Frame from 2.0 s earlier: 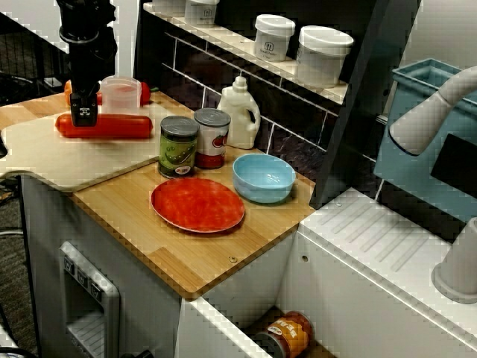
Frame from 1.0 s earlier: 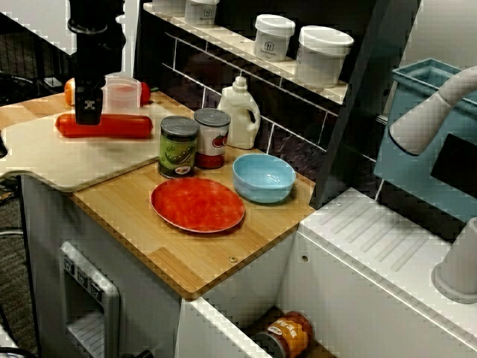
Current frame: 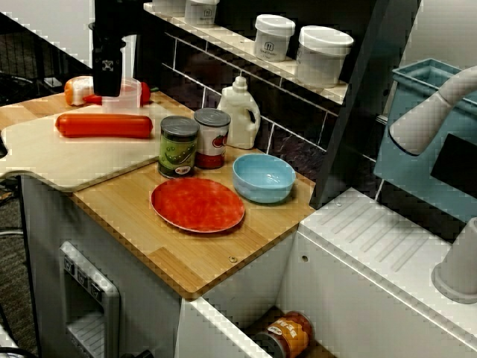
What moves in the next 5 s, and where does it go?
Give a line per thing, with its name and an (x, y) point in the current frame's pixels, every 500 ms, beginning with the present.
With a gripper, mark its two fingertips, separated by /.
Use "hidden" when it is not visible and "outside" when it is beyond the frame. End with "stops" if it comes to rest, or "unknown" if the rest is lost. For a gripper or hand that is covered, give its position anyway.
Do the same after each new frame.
black gripper: (107, 95)/(105, 79) (110, 81)/(111, 66) (95, 77)/(109, 58) (92, 93)/(109, 69) (105, 128)/(121, 95) (170, 159)/(173, 121) (228, 172)/(221, 132) (263, 170)/(252, 132) (276, 159)/(266, 125) (269, 149)/(261, 118) (261, 159)/(254, 127)

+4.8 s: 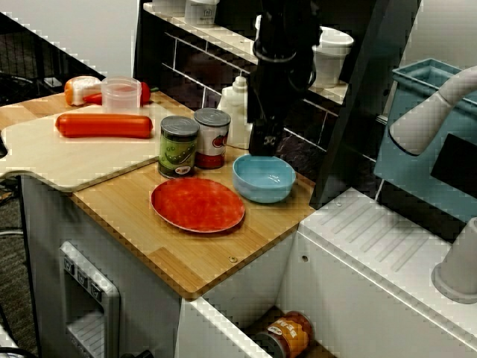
black gripper: (262, 155)/(256, 123) (258, 166)/(252, 132) (253, 176)/(247, 142) (248, 187)/(241, 153) (248, 193)/(241, 159) (238, 208)/(233, 172) (236, 209)/(232, 173) (237, 208)/(233, 173) (237, 207)/(233, 172) (243, 201)/(238, 167) (252, 194)/(245, 161)

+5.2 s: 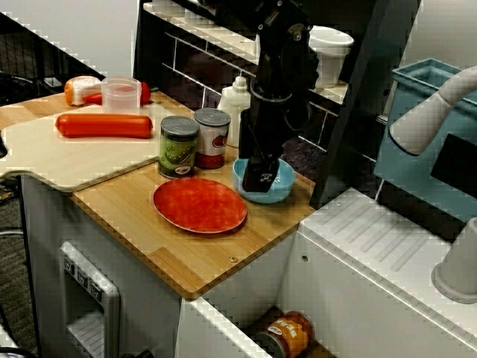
light blue bowl: (264, 178) (264, 178) (264, 178) (264, 178) (264, 178) (260, 178) (248, 176) (245, 170) (244, 161) (241, 153) (235, 159)
red plate: (200, 205) (200, 205) (200, 205) (200, 205) (200, 205) (197, 206) (187, 208) (181, 211) stops
black gripper: (256, 191)/(248, 158) (268, 185)/(258, 153) (271, 192)/(261, 159) (271, 203)/(261, 169) (268, 216)/(259, 181) (263, 216)/(255, 190) (254, 216)/(248, 200) (253, 207)/(247, 192) (254, 192)/(248, 179) (248, 183)/(245, 168) (234, 192)/(236, 175)

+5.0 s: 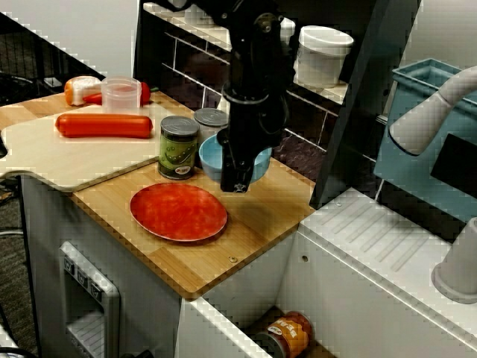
light blue bowl: (235, 159) (231, 177) (240, 207) (266, 224) (301, 244) (315, 281) (312, 323) (313, 357) (327, 357) stops
black gripper: (234, 192)/(236, 175) (224, 212)/(229, 195) (222, 248)/(234, 228) (246, 266)/(259, 246) (284, 287)/(295, 266) (311, 310)/(318, 285) (326, 325)/(327, 294) (329, 338)/(327, 299) (297, 327)/(300, 278) (285, 296)/(287, 250) (268, 272)/(268, 227)

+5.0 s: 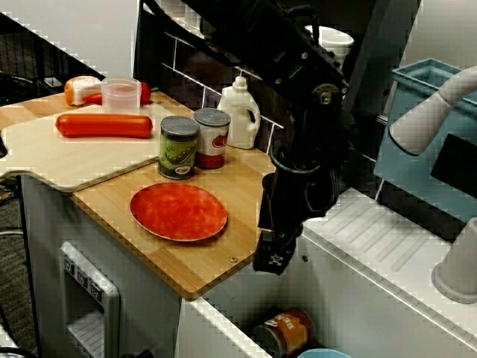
black gripper: (268, 272)/(268, 227) (256, 260)/(257, 218) (245, 223)/(244, 185) (231, 202)/(228, 166) (217, 181)/(212, 148) (215, 170)/(209, 138) (207, 157)/(200, 125) (195, 144)/(188, 115) (195, 111)/(186, 87) (190, 100)/(180, 76) (181, 95)/(171, 73)

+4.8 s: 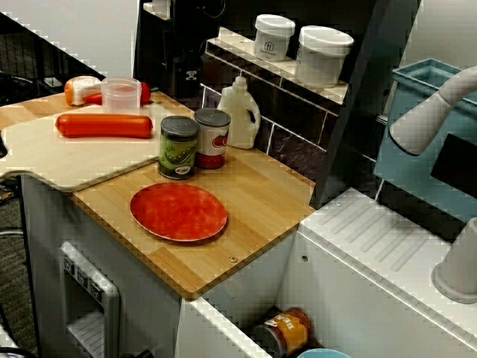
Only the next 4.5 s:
black gripper: (186, 96)/(176, 74) (177, 93)/(166, 71) (175, 90)/(164, 69) (173, 88)/(161, 67) (172, 87)/(161, 66) (172, 88)/(161, 67) (173, 90)/(163, 69) (176, 94)/(167, 72) (173, 100)/(165, 78) (172, 101)/(165, 79)

